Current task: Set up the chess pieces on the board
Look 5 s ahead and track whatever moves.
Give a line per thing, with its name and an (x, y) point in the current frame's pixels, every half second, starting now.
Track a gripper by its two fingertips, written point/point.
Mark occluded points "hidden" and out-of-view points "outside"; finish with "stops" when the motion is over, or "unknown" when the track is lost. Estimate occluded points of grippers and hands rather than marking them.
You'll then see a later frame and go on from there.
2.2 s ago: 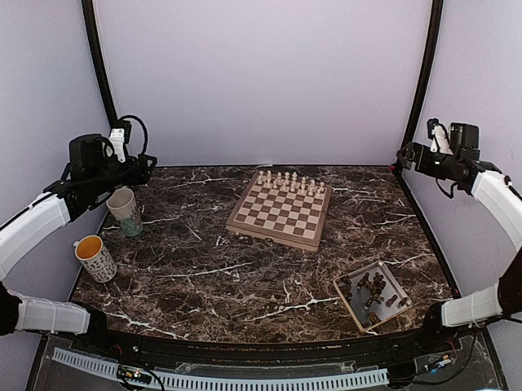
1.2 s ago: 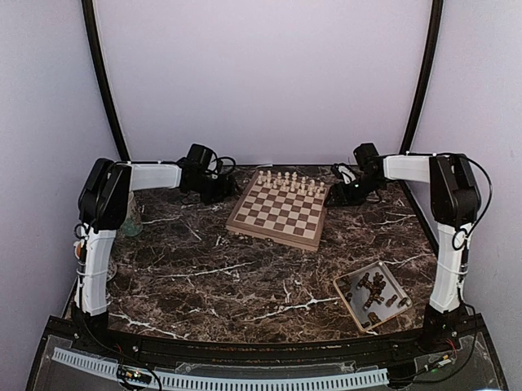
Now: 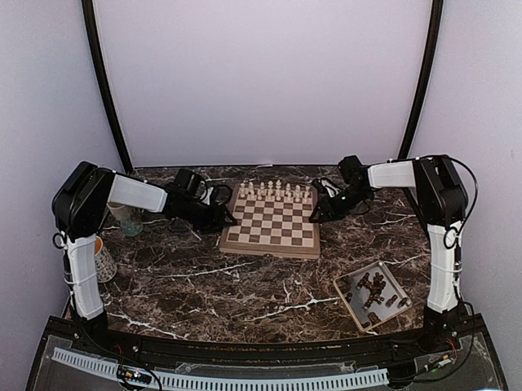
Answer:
wooden chessboard: (272, 220) (263, 240) stops
tall dark chess piece: (377, 279) (377, 279) (377, 279) (377, 279) (377, 279) (377, 279) (377, 279) (375, 272) (361, 257) (326, 247) (302, 250)
robot's left gripper: (225, 229)/(237, 223) (213, 249)/(226, 244) (204, 228)/(221, 226) (229, 213)/(243, 219) (247, 228)/(260, 237) (249, 229)/(263, 238) (249, 231)/(262, 241) (250, 231)/(264, 240) (254, 240)/(267, 251) (277, 236)/(289, 234) (286, 243)/(293, 234)
robot's right gripper: (310, 221)/(318, 221) (304, 239)/(313, 238) (322, 202)/(333, 198) (360, 239)/(365, 226) (380, 270)/(384, 259) (378, 277)/(381, 268) (380, 279)/(381, 276) (380, 266)/(381, 263) (369, 258)/(369, 255) (332, 241)/(332, 238) (308, 252)/(308, 249)

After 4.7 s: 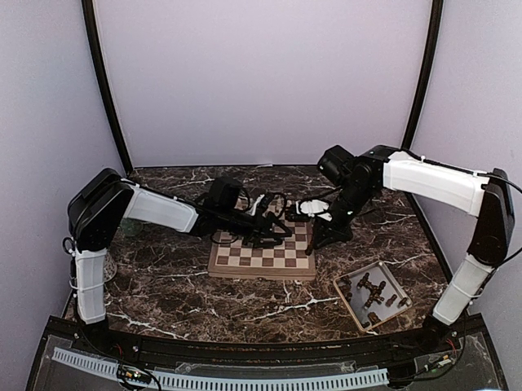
tall dark chess piece: (310, 249) (295, 251) (293, 251) (294, 253) (297, 256) (284, 255) (271, 257) stops
robot's left gripper: (282, 243)/(290, 235) (289, 244)/(295, 236) (296, 250)/(300, 244) (298, 249)/(299, 247) (274, 236)/(275, 234) (238, 234)/(241, 233) (218, 242)/(220, 241) (221, 244)/(224, 243) (231, 248)/(234, 250) (227, 246)/(232, 250) (221, 239)/(232, 246)
robot's right gripper: (314, 247)/(313, 244) (299, 249)/(299, 246) (296, 249)/(296, 246) (295, 250)/(294, 246) (300, 254)/(299, 251) (281, 249)/(281, 246) (270, 256)/(270, 253) (268, 252)/(270, 239) (278, 232)/(281, 221) (278, 235)/(281, 224) (298, 225)/(301, 213)

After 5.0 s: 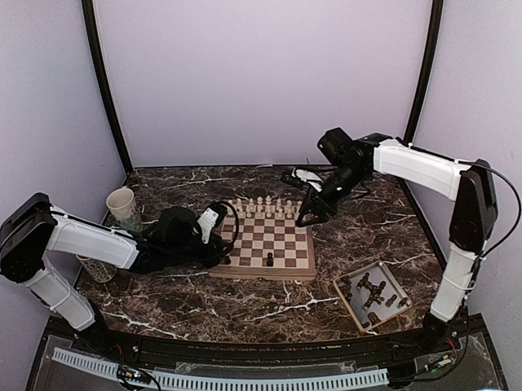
tall dark chess piece: (270, 259) (270, 259) (270, 259) (270, 259) (270, 259) (270, 259) (270, 259) (270, 259) (269, 258) (263, 257) (257, 257)
dark chess pawn: (228, 260) (228, 260) (227, 259) (225, 257) (224, 253) (224, 251) stops
robot's left gripper: (221, 239)/(232, 246) (229, 232)/(242, 237) (220, 258)/(230, 262) (223, 258)/(226, 259) (222, 252)/(225, 254) (222, 250)/(225, 251) (217, 247)/(228, 251) (189, 211)/(208, 214) (190, 204)/(208, 205) (190, 208)/(207, 208) (189, 210)/(206, 210)
robot's right gripper: (298, 225)/(301, 213) (312, 236)/(315, 225) (292, 254)/(294, 241) (291, 254)/(293, 242) (292, 255)/(293, 242) (292, 257)/(293, 245) (287, 256)/(288, 244) (275, 260)/(277, 245) (268, 257)/(269, 252) (260, 259)/(260, 256) (254, 257)/(255, 254)

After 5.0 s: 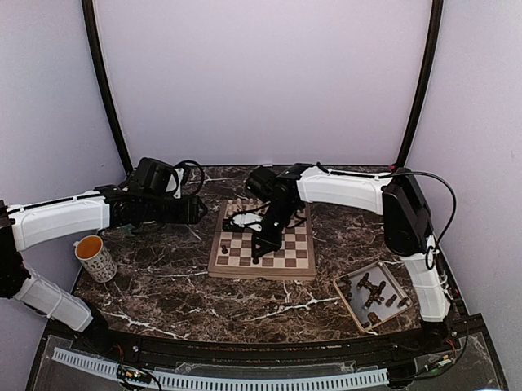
dark chess piece: (365, 279) (365, 279) (365, 279) (365, 279) (365, 279) (365, 279) (365, 279) (365, 279) (359, 269) (344, 243) (327, 241)
robot's left gripper: (189, 210)/(206, 210) (189, 209)/(206, 209) (192, 212)/(220, 210) (219, 196)/(244, 197) (241, 170)/(261, 176) (263, 185)/(273, 186) (263, 195)/(272, 197) (262, 200)/(271, 202) (260, 205)/(270, 206) (253, 202)/(263, 204) (214, 201)/(227, 204)
robot's right gripper: (254, 257)/(255, 254) (254, 262)/(256, 253) (271, 244)/(275, 217) (334, 216)/(348, 191) (366, 228)/(374, 214) (363, 262)/(365, 254) (365, 274)/(367, 267) (367, 276)/(369, 271) (366, 274)/(366, 271) (353, 246)/(354, 244) (306, 239)/(307, 237)

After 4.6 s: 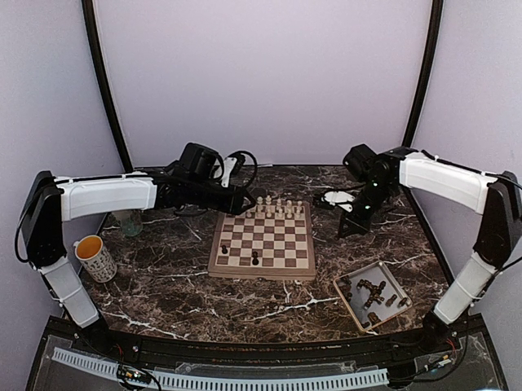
dark chess piece: (340, 235) (322, 243) (304, 251) stops
dark chess pawn: (360, 284) (360, 284) (360, 284) (360, 284) (360, 284) (361, 284) (361, 283) (361, 283) (343, 271) (317, 254) (299, 245)
robot's left gripper: (242, 201)/(254, 203) (212, 202)/(225, 205) (211, 204)/(225, 207) (211, 205)/(225, 208) (213, 208)/(226, 211) (218, 208)/(232, 211) (225, 210)/(238, 212) (226, 210)/(238, 213) (226, 211)/(239, 213) (220, 210)/(233, 213) (213, 210)/(226, 213)
robot's right gripper: (340, 236)/(341, 233) (301, 245)/(301, 243) (303, 252)/(303, 249) (302, 252)/(302, 249) (303, 255)/(304, 247) (337, 256)/(339, 246) (360, 285)/(361, 276) (360, 286)/(361, 279) (356, 270)/(356, 267) (321, 239)/(321, 236) (297, 245)/(297, 242)

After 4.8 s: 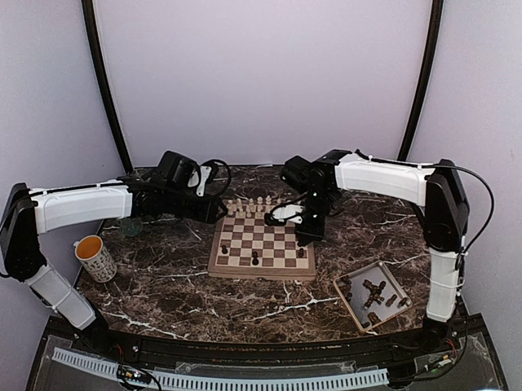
dark chess pawn: (300, 244) (297, 247) (294, 250) stops
dark chess piece: (369, 285) (369, 285) (369, 285) (369, 285) (369, 285) (369, 285) (369, 285) (370, 283) (371, 276) (368, 262) (364, 246)
robot's left gripper: (214, 209)/(227, 212) (212, 212)/(225, 215) (212, 212)/(225, 215) (212, 212)/(225, 215) (221, 212)/(234, 215) (243, 210)/(255, 213) (251, 209)/(262, 211) (249, 212)/(261, 215) (248, 216)/(260, 218) (248, 216)/(260, 219) (259, 226)/(268, 230)
robot's right gripper: (302, 244)/(302, 241) (292, 250)/(292, 247) (292, 255)/(292, 250) (291, 257)/(292, 250) (311, 242)/(313, 233) (363, 269)/(366, 258) (382, 289)/(385, 276) (382, 284)/(384, 278) (381, 280)/(382, 276) (375, 271)/(376, 267) (363, 248)/(364, 244)

